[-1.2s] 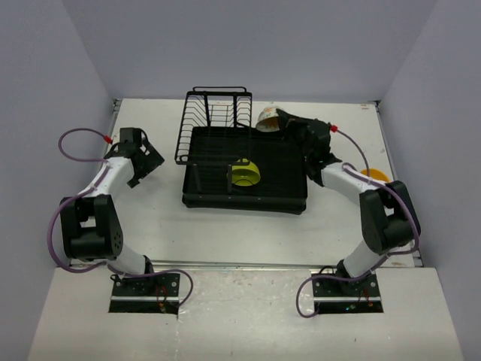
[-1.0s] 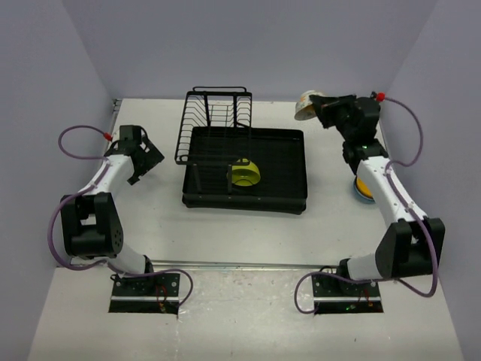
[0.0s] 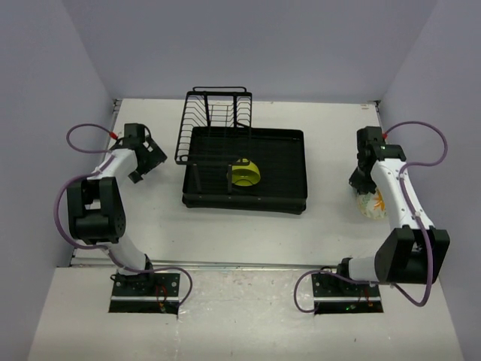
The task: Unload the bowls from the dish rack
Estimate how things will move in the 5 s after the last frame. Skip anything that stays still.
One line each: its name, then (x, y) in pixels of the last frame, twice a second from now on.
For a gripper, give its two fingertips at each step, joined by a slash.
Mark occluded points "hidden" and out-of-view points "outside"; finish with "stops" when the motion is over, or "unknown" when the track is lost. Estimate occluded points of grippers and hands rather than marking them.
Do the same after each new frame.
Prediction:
white floral bowl: (372, 203) (374, 213) stops
robot's left gripper: (143, 177)/(162, 162) (143, 175)/(162, 160) (140, 176)/(159, 160) (141, 178)/(159, 162) (139, 176)/(158, 160) (138, 180)/(157, 164) (140, 178)/(159, 162) (142, 171)/(160, 154) stops
robot's right gripper: (361, 193)/(361, 193) (362, 208)/(362, 208) (362, 210)/(362, 210) (357, 191)/(367, 194) (304, 143)/(306, 151) (257, 145)/(257, 154) (241, 161)/(242, 169) (244, 164)/(246, 172) (250, 169)/(252, 178) (247, 164)/(247, 173) (245, 164)/(245, 167)

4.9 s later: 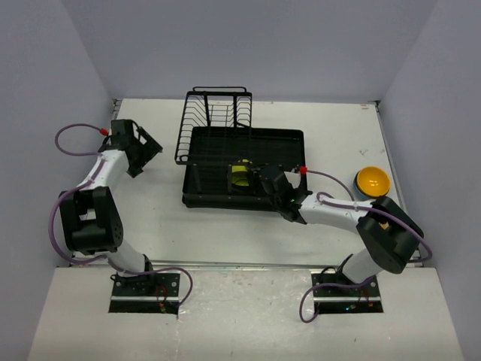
lime green bowl: (243, 173) (243, 171) (244, 170) (246, 166) (247, 161) (277, 136) (342, 129) (379, 201) (377, 212) stops
robot's left gripper: (143, 169)/(160, 151) (143, 170)/(160, 152) (141, 171)/(158, 153) (139, 172)/(156, 154) (138, 173)/(155, 155) (140, 178)/(156, 160) (134, 176)/(152, 159) (129, 170)/(148, 153) (129, 165)/(149, 148) stops
robot's right gripper: (246, 164)/(247, 172) (244, 161)/(244, 162) (246, 162)/(245, 162) (248, 160)/(247, 161) (245, 155)/(245, 155) (278, 126)/(277, 127) (340, 121)/(340, 122) (368, 188)/(369, 189) (365, 205)/(365, 205) (362, 206)/(364, 207) (362, 193)/(374, 201)

